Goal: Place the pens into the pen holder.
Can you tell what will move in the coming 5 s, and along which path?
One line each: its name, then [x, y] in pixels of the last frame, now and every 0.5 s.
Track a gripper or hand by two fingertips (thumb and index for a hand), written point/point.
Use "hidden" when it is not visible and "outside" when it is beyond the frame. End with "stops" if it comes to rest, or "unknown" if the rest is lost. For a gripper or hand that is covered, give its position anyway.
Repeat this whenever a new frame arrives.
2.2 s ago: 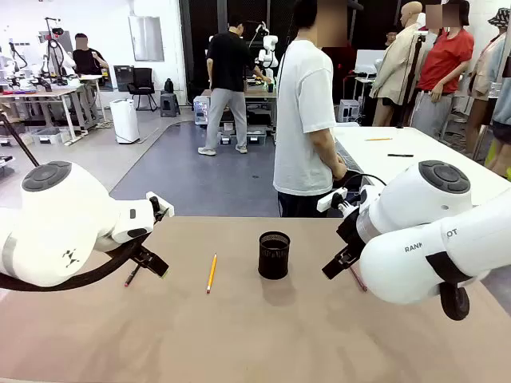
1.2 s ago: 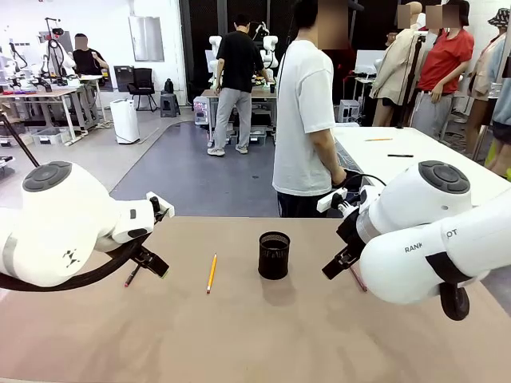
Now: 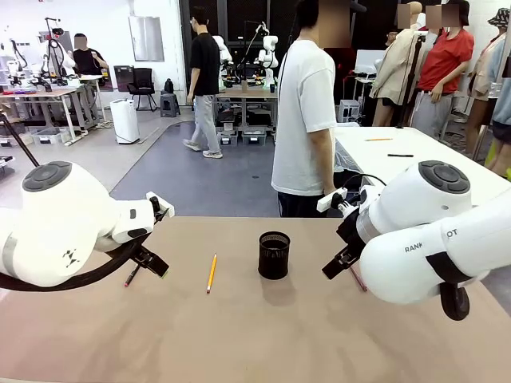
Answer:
orange pencil: [378, 140] [378, 140] [378, 140] [378, 140] [378, 140] [378, 140] [378, 140] [378, 140] [378, 137] [378, 129] [377, 121]
hand on the left: [337, 195]/[334, 201] [337, 196]/[334, 202] [338, 197]/[335, 203] [341, 198]/[337, 204] [341, 199]/[337, 205] [340, 200]/[336, 206] [340, 200]/[335, 207] [339, 200]/[335, 207] [341, 194]/[338, 201] [349, 179]/[347, 185] [356, 163]/[355, 170]
robot's left gripper: [162, 276]/[137, 259] [173, 285]/[149, 269] [162, 258]/[144, 243] [128, 224]/[115, 208] [97, 198]/[85, 187] [89, 185]/[80, 175] stops
robot's right gripper: [352, 254]/[328, 273] [341, 265]/[317, 283] [340, 246]/[321, 264] [353, 209]/[341, 225] [368, 196]/[362, 208] [378, 175]/[375, 185] [383, 169]/[379, 178] stops

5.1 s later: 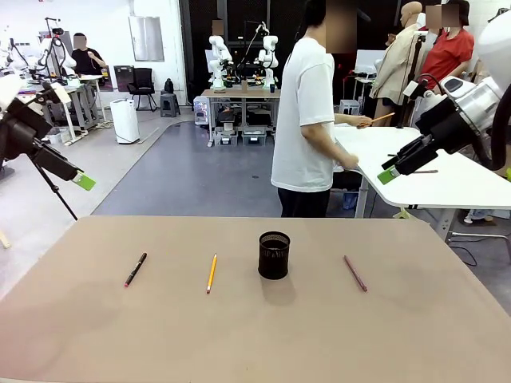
orange pencil: [377, 120] [357, 128] [359, 130] [366, 135] [365, 144] [361, 136] [357, 127] hidden hidden hidden [347, 127]
black pen with pink ends: [400, 156] [400, 156] [400, 156] [400, 156] [398, 152] [379, 139] [360, 126] hidden hidden hidden [350, 125]
mauve pen: [423, 172] [423, 172] [423, 172] [423, 172] [423, 172] [423, 172] [423, 172] [420, 171] [410, 169] [376, 152] [347, 129]
hand on the left: [358, 160]/[357, 167] [359, 127]/[359, 132] [361, 129]/[361, 134] [366, 136]/[364, 142] [367, 144]/[366, 148] [368, 134]/[367, 139] [369, 125]/[368, 130] [392, 151]/[395, 154] [404, 170]/[411, 170] [374, 153]/[380, 154] [347, 131]/[346, 138]
hand on the right: [368, 124]/[372, 122] [349, 126]/[354, 128] [347, 128]/[352, 131] [396, 149]/[402, 148] [397, 150]/[403, 150] [375, 137]/[381, 138] [354, 124]/[359, 126] [349, 129]/[352, 131] [345, 132]/[347, 134] outside [347, 125]/[349, 130]
robot's left gripper: [89, 186]/[80, 175] [89, 186]/[80, 175] [89, 186]/[80, 175] [89, 186]/[80, 175] [89, 186]/[80, 175] [89, 186]/[80, 175] [89, 186]/[80, 175] [81, 187]/[70, 173] [73, 207]/[45, 193] [118, 216]/[86, 205] [119, 217]/[87, 206]

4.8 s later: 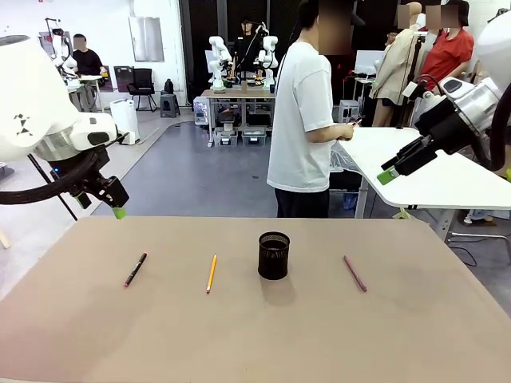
black pen with pink ends: [136, 270] [136, 270] [136, 270] [136, 270] [136, 270] [136, 270] [136, 270] [135, 270] [133, 269] [129, 254] [123, 229]
orange pencil: [348, 126] [344, 128] [349, 129] [346, 132] [325, 140] [294, 150] [277, 162] [258, 200] [267, 236] [264, 242] [263, 243]
black pen with pink ends: [353, 124] [345, 127] [350, 126] [348, 131] [330, 139] [309, 150] [318, 159] [333, 165] [328, 169] [314, 169] [301, 172]
mauve pen: [350, 128] [342, 132] [347, 131] [345, 134] [327, 142] [306, 151] [316, 161] [333, 166] [329, 171] [316, 169] [327, 180]
hand on the left: [352, 126]/[352, 132] [339, 138]/[338, 145] [347, 135]/[346, 141] [347, 134]/[347, 140] [332, 141]/[332, 146] [298, 149]/[297, 154] [270, 156]/[272, 162] [248, 186]/[255, 194] [256, 218]/[265, 218] [285, 180]/[288, 178] [297, 168]/[295, 173]
hand on the right: [345, 126]/[350, 129] [349, 124]/[348, 131] [354, 127]/[354, 132] [354, 130]/[354, 135] [331, 138]/[334, 143] [307, 148]/[307, 156] [317, 157]/[312, 165] [333, 162]/[330, 170] [327, 167]/[326, 174] [315, 166]/[311, 173] [323, 177]/[319, 185]
robot's left gripper: [119, 215]/[88, 205] [124, 219]/[92, 210] [142, 240]/[111, 235] [148, 244]/[118, 240] [149, 249]/[120, 246] [150, 255]/[120, 252] [151, 264]/[121, 262] [145, 267]/[129, 266] [138, 266]/[134, 266] [137, 254]/[134, 254] [127, 223]/[125, 224]

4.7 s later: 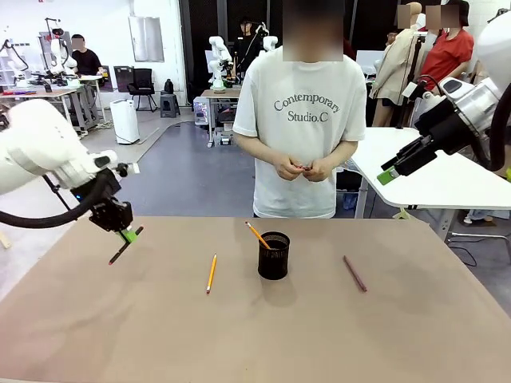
black pen with pink ends: [126, 246] [121, 218] [108, 201] [97, 188] stops
black pen with pink ends: [307, 168] [297, 175] [280, 218] [270, 248] stops
mauve pen: [310, 169] [338, 187] [342, 185] [334, 181] [318, 177] [298, 194] [270, 233] [270, 250] stops
hand on the left: [302, 166]/[301, 171] [293, 169]/[291, 175] [273, 204]/[277, 201] [281, 197]/[283, 200] [305, 172]/[302, 181] [291, 189]/[290, 190] [260, 217]/[259, 212] [255, 214]/[256, 213] [247, 214]/[242, 216] [244, 215]/[240, 218] [236, 213]/[233, 215]
hand on the right: [309, 167]/[305, 173] [333, 184]/[328, 192] [339, 183]/[338, 190] [333, 178]/[330, 184] [318, 175]/[313, 180] [322, 184]/[319, 190] [341, 204]/[341, 211] [344, 211]/[346, 218] [340, 217]/[343, 222] [331, 214]/[333, 219] outside
robot's left gripper: [132, 241]/[129, 242] [125, 213]/[124, 213] [114, 195]/[114, 195] [94, 178]/[94, 177] stops

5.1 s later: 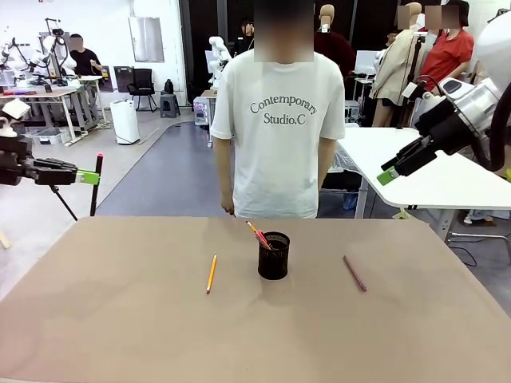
black pen with pink ends: [97, 185] [165, 188] [222, 191] [240, 184] [241, 185] [259, 202] [274, 214] [278, 229] [280, 246] stops
robot's left gripper: [97, 178]/[98, 177] [163, 182]/[164, 180] [222, 187]/[222, 185] [243, 179]/[242, 177] [242, 180]/[241, 178] [260, 199]/[260, 197] [274, 209]/[273, 207] [281, 216]/[279, 211] [274, 214]/[270, 200] [265, 216]/[261, 197] [265, 217]/[260, 198]

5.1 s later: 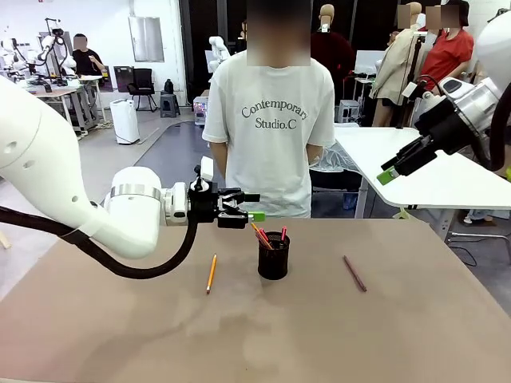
robot's left gripper: [265, 217]/[260, 198] [247, 226]/[241, 206] [223, 237]/[217, 216] [198, 248]/[187, 226] [200, 249]/[189, 227] [196, 265]/[174, 248] [219, 263]/[192, 250] [220, 270]/[191, 259] [217, 259]/[188, 251] stops

